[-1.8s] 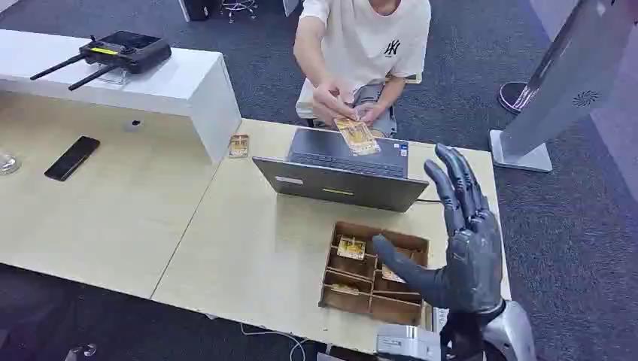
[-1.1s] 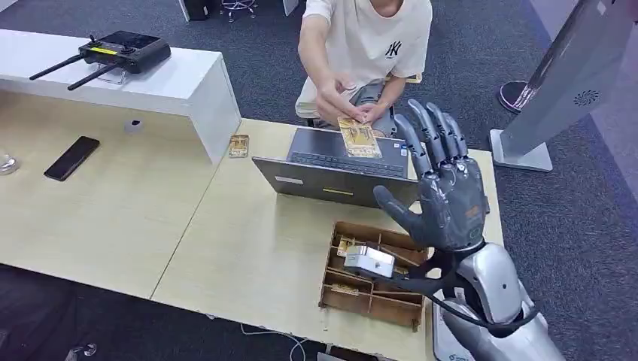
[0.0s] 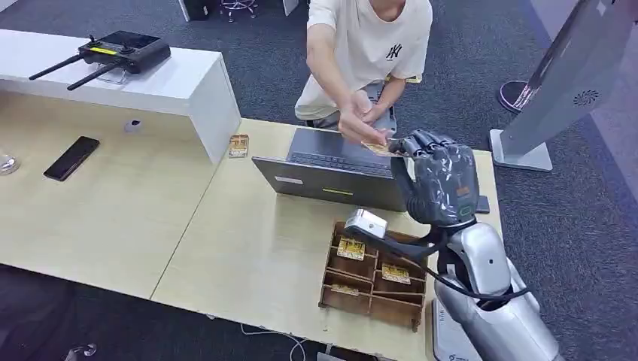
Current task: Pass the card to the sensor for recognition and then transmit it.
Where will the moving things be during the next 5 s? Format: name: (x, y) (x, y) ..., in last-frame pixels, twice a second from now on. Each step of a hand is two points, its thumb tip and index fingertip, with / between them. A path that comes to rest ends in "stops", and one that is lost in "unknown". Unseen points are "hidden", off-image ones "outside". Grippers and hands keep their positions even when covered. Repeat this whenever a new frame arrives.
yellow printed card: (385, 151) (383, 153) (430, 171) (468, 197) (459, 244) (452, 281) (452, 309) (447, 324) (443, 325) (451, 326) (459, 325)
robot hand: (396, 160)/(392, 146) (395, 160)/(397, 147) (442, 181)/(448, 170) (481, 209)/(488, 201) (472, 256)/(479, 246) (465, 290)/(472, 281) (466, 317)/(472, 306) (462, 332)/(469, 319) (458, 332)/(464, 319) (465, 330)/(469, 318) (472, 327)/(475, 317)
human hand on the left: (374, 122)/(386, 143) (337, 110)/(341, 120) (306, 134)/(304, 140) (282, 154)/(274, 157) stops
human hand on the right: (362, 111)/(360, 122) (354, 110)/(348, 119) (351, 111)/(346, 119) (348, 113)/(343, 120) stops

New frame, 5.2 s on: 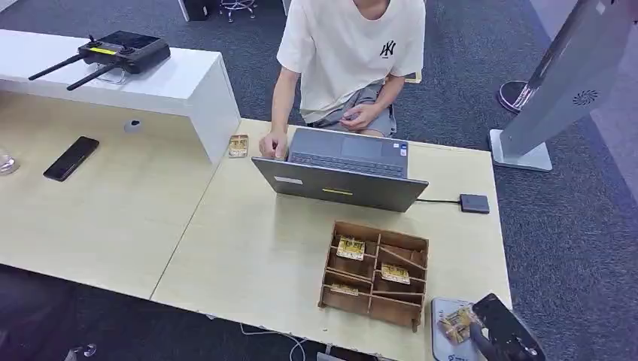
yellow printed card: (461, 324) (461, 325) (462, 325) (462, 325) (464, 324) (464, 311) (454, 298) (422, 289) (351, 216) (319, 116) (330, 90)
robot hand: (474, 325)/(477, 316) (475, 326)/(477, 317) (475, 326)/(477, 317) (475, 326)/(478, 317) (476, 326)/(481, 316) (478, 316)/(485, 306) (469, 302)/(476, 290) (438, 288)/(438, 273) (374, 214)/(370, 199) (340, 121)/(342, 101) (342, 98)/(346, 80)
human hand on the left: (280, 155)/(272, 158) (280, 155)/(272, 158) (280, 155)/(272, 158) (280, 155)/(272, 158) (280, 155)/(272, 158) (280, 155)/(272, 158) (280, 155)/(272, 158) (281, 154)/(273, 157) (283, 154)/(277, 157) (306, 104)/(298, 116) (316, 83)/(297, 117)

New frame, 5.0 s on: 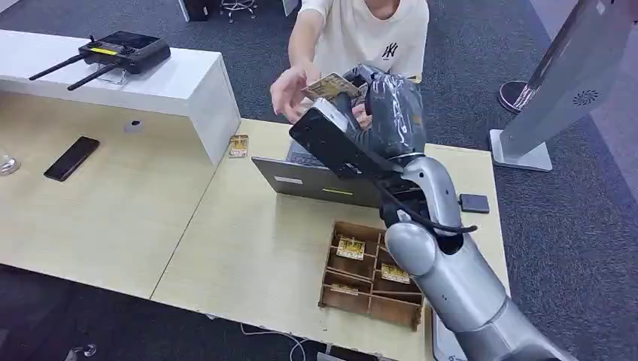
yellow printed card: (330, 90) (326, 117) hidden hidden hidden hidden hidden hidden hidden hidden hidden
robot hand: (342, 98)/(346, 80) (330, 127)/(334, 108) (321, 157)/(331, 100) (321, 167)/(345, 99) (372, 211)/(370, 191) (384, 240)/(379, 234) (383, 264)/(383, 260) (376, 289)/(380, 282) (363, 302)/(365, 288) (372, 298)/(374, 290) (380, 298)/(378, 286)
human hand on the left: (316, 83)/(297, 117) (313, 109)/(314, 127) (330, 99)/(326, 108) (348, 99)/(345, 110) (350, 107)/(349, 116) (349, 109)/(349, 119) stops

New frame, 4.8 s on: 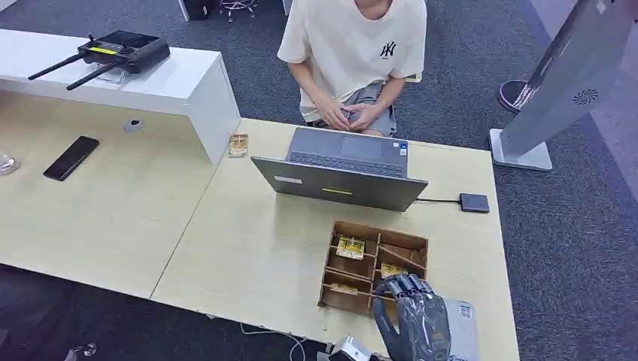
robot hand: (378, 300)/(376, 290) (382, 294)/(382, 279) (386, 289)/(387, 270) (388, 287)/(388, 273) (388, 290)/(389, 271) (390, 290)/(390, 269) (394, 287)/(396, 265) (395, 285)/(397, 267) (396, 283)/(397, 269) (398, 280)/(398, 269) (401, 278)/(400, 266)

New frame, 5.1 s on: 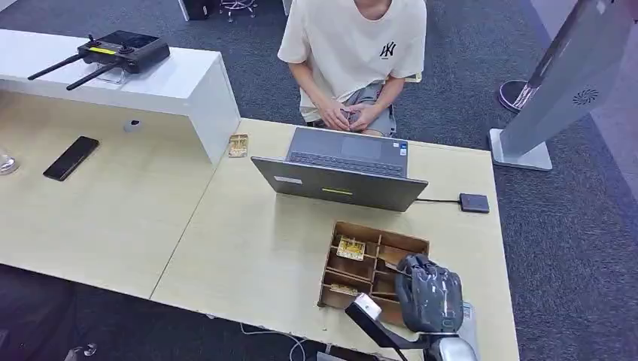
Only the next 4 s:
yellow printed card: (400, 269) (406, 253) (419, 244) (424, 235) (409, 210) (382, 167) (361, 120) (355, 114) (349, 108)
robot hand: (402, 277)/(401, 265) (412, 259)/(414, 251) (428, 253)/(431, 245) (438, 245)/(442, 238) (426, 220)/(431, 212) (396, 174)/(401, 164) (367, 128)/(373, 110) (359, 137)/(372, 91) (351, 146)/(372, 72)
human hand on the left: (347, 108)/(349, 125) (347, 108)/(349, 125) (348, 108)/(350, 126) (353, 101)/(351, 111) (355, 116)/(362, 114) (354, 131)/(366, 119) (350, 123)/(354, 112) (345, 113)/(347, 110) (340, 102)/(340, 108)
human hand on the right: (343, 108)/(350, 127) (343, 108)/(350, 127) (344, 108)/(351, 127) (350, 106)/(346, 125) (355, 108)/(348, 124) stops

